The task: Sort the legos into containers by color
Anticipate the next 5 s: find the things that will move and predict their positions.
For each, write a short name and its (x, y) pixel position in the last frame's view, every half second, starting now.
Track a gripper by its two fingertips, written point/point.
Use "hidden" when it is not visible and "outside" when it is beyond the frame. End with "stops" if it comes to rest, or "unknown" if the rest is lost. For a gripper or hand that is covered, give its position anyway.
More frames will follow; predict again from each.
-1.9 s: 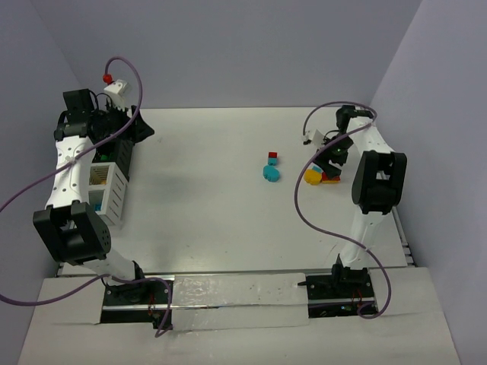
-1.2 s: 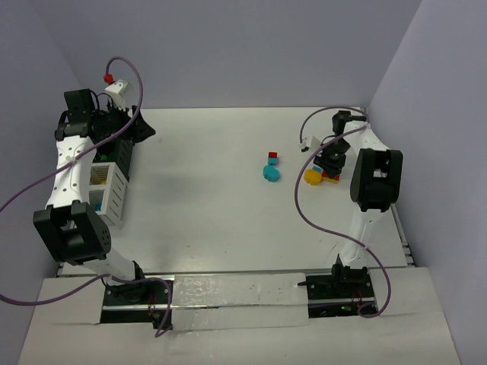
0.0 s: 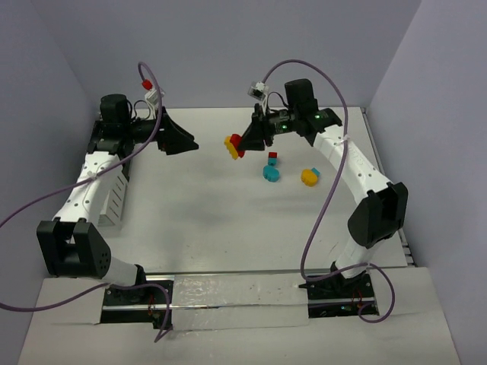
long red lego piece: (237, 145) (229, 145) (221, 145) (219, 145) (230, 140) (236, 141) (237, 144) (238, 146) (224, 148) (212, 148) (201, 148)
flat yellow lego plate: (231, 148) (222, 148) (214, 148) (202, 149) (164, 150) (119, 153) (95, 161) (93, 171) (102, 181) hidden hidden
robot's left gripper: (194, 137)/(198, 144) (208, 143)/(210, 152) (210, 140)/(210, 148) (211, 143)/(210, 146) (183, 147)/(184, 150) (101, 149)/(107, 150) (83, 153)/(91, 154) (84, 162)/(94, 162) (102, 133)/(119, 136) (180, 138)/(189, 140) (196, 143)/(203, 145)
robot's right gripper: (238, 147)/(240, 141) (219, 146)/(220, 141) (217, 147)/(218, 142) (216, 148)/(217, 143) (226, 141)/(227, 137) (235, 142)/(237, 138) (238, 147)/(239, 142) (237, 147)/(239, 143) (225, 150)/(228, 144) (205, 154)/(208, 145) (201, 155)/(205, 146)

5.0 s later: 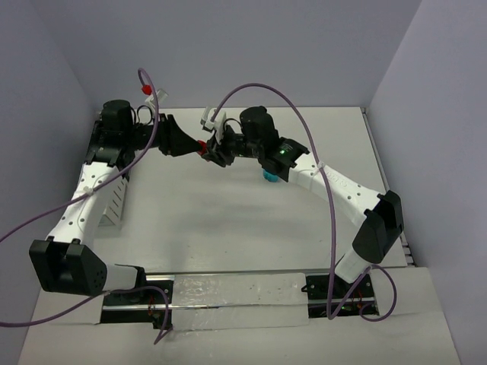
long red lego piece: (202, 148) (197, 151) (188, 147) (131, 116) (103, 126) (104, 129) (112, 136) stops
robot's left gripper: (196, 143)/(203, 145) (201, 147)/(202, 147) (191, 143)/(193, 143) (126, 108)/(129, 107) (100, 120)/(103, 119) (95, 122)/(104, 121) (92, 123)/(107, 121) (97, 106)/(114, 106) (110, 110)/(125, 111) (121, 114)/(134, 116) (121, 115)/(135, 116)
robot's right gripper: (201, 155)/(205, 146) (199, 159)/(203, 150) (198, 160)/(206, 142) (208, 158)/(223, 135) (230, 143)/(249, 126) (244, 142)/(262, 128) (272, 153)/(289, 146) (281, 160)/(297, 152) (300, 172)/(316, 163) (328, 166)/(332, 149) (321, 178)/(317, 161)

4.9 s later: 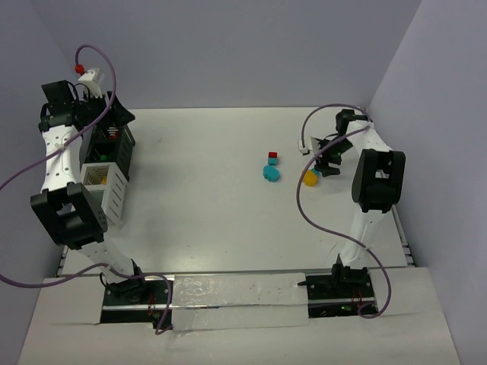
rounded yellow lego: (309, 177) (305, 176) (302, 177) (288, 162) (231, 146) (214, 150) (191, 150) (149, 144) (110, 163) (92, 169) (95, 175)
robot's left gripper: (121, 115)/(135, 116) (122, 117)/(135, 118) (122, 117)/(135, 118) (127, 118)/(141, 117) (176, 127)/(188, 130) (204, 146)/(212, 149) (209, 149)/(212, 150) (137, 136)/(141, 135) (92, 162)/(100, 161) (86, 168)/(95, 166) (84, 166)/(98, 164)
robot's right gripper: (323, 176)/(320, 159) (314, 179)/(308, 163) (311, 183)/(306, 173) (300, 176)/(298, 168) (240, 151)/(242, 141) (221, 161)/(224, 151) (217, 161)/(220, 151) (231, 169)/(233, 159) (233, 169)/(237, 160) stops

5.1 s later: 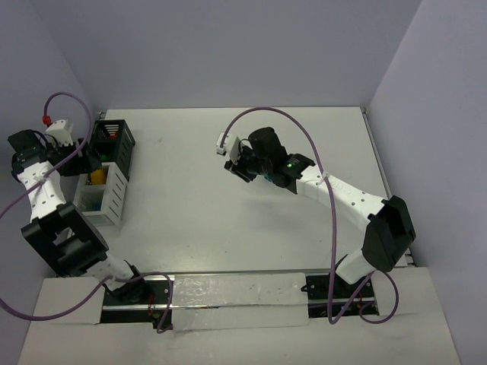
teal lego brick: hidden (227, 152) (210, 155) (204, 155) (198, 156) (193, 158) (144, 164) (110, 184) (89, 205) (92, 207) (93, 208)
robot's left gripper: (82, 166)/(101, 163) (114, 133)/(129, 134) (185, 140)/(194, 141) (203, 151)/(205, 153) (199, 146)/(206, 149) (199, 151)/(203, 152) (152, 151)/(157, 151) (91, 176)/(100, 175) (82, 200)/(93, 198) (80, 198)/(94, 195) (74, 168)/(95, 165)
robot's right gripper: (232, 171)/(236, 162) (225, 158)/(229, 149) (206, 161)/(209, 151) (199, 159)/(203, 149) (194, 158)/(198, 148) (195, 161)/(199, 151) (195, 168)/(208, 141) (230, 167)/(244, 145) (243, 164)/(258, 143) (251, 161)/(268, 142) (279, 157)/(298, 144)

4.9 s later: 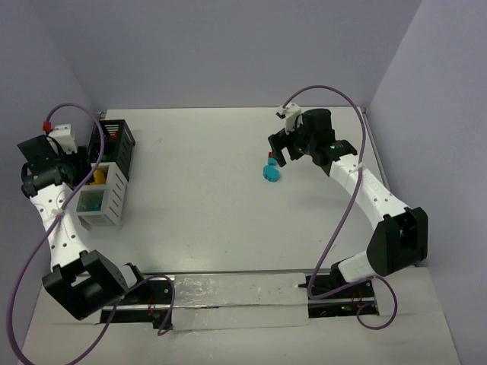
rounded teal lego: (271, 173) (271, 173) (271, 173) (271, 173) (268, 176) (267, 176) (265, 175) (255, 163) (220, 161) (193, 164) (185, 161)
robot's left gripper: (71, 177)/(92, 173) (91, 156)/(112, 155) (97, 157)/(117, 155) (98, 156)/(118, 155) (100, 156)/(119, 154) (101, 155)/(121, 154) (102, 155)/(122, 154) (115, 154)/(138, 152) (162, 160)/(174, 159) (185, 163)/(192, 163) (189, 162)/(192, 162)
robot's right gripper: (273, 155)/(292, 141) (280, 163)/(299, 156) (270, 171)/(287, 164) (266, 179)/(280, 169) (266, 185)/(275, 177) (263, 179)/(273, 170) (262, 181)/(271, 172) (259, 179)/(266, 172) (218, 165)/(223, 154) (195, 173)/(199, 160) (192, 173)/(197, 158)

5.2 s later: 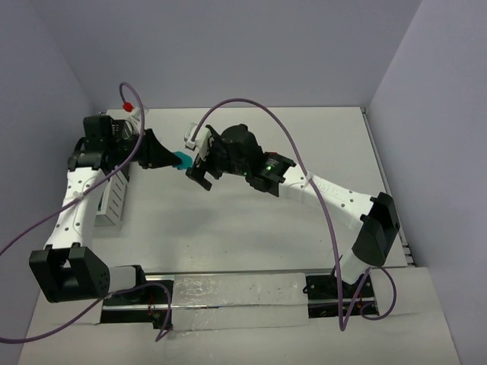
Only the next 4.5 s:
rounded teal lego: (182, 160) (122, 167) (85, 189) (90, 198) (94, 204) stops
robot's left gripper: (177, 159)/(181, 159) (102, 170)/(112, 168) (79, 190)/(90, 187) (83, 195)/(94, 192) (82, 194)/(102, 189) (81, 158)/(105, 156) (101, 150)/(124, 149) (102, 151)/(125, 150) (102, 151)/(125, 150) (113, 150)/(136, 150)
robot's right gripper: (189, 175)/(201, 148) (223, 157)/(239, 138) (236, 157)/(252, 140) (238, 156)/(254, 140) (242, 153)/(259, 137) (272, 147)/(292, 139) (272, 157)/(292, 154) (263, 156)/(284, 153) (266, 159)/(281, 157) (268, 158)/(276, 158)

